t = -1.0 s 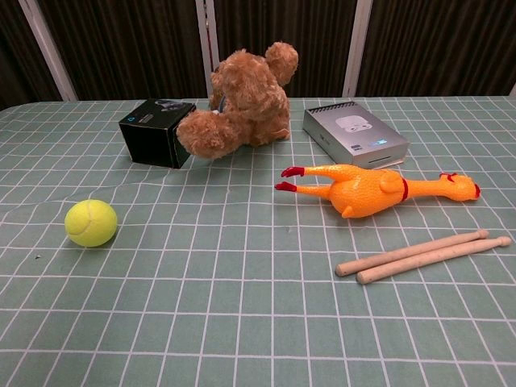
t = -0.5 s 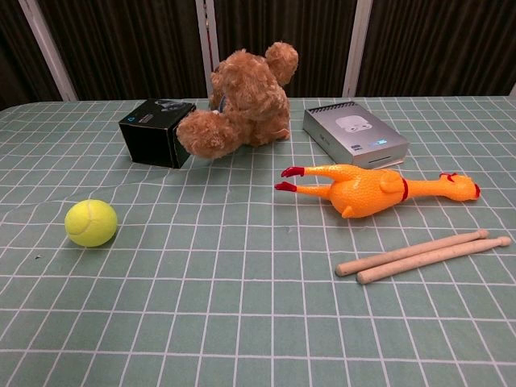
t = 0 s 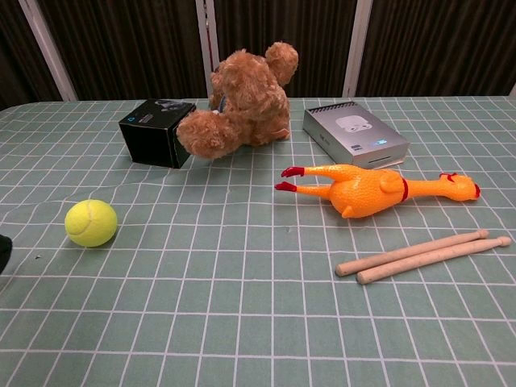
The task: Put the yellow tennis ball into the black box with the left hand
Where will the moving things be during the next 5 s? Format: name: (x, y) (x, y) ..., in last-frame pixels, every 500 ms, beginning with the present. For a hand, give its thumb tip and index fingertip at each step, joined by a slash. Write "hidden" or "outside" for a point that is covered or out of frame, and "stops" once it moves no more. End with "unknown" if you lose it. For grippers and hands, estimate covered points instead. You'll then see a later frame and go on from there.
yellow tennis ball: (91, 223) (91, 223) (96, 214) (106, 199) (104, 182) (109, 173) (123, 160) (129, 154) (143, 146) (161, 138) (171, 138)
left robot hand: outside (40, 284)/(46, 275) (67, 264)/(82, 252) (73, 240)/(93, 223) (74, 222)/(93, 207) (80, 203)/(96, 193) (104, 185)/(111, 182) (106, 176)/(111, 173) (109, 182)/(123, 169) (114, 174)/(139, 143) (110, 174)/(142, 138)

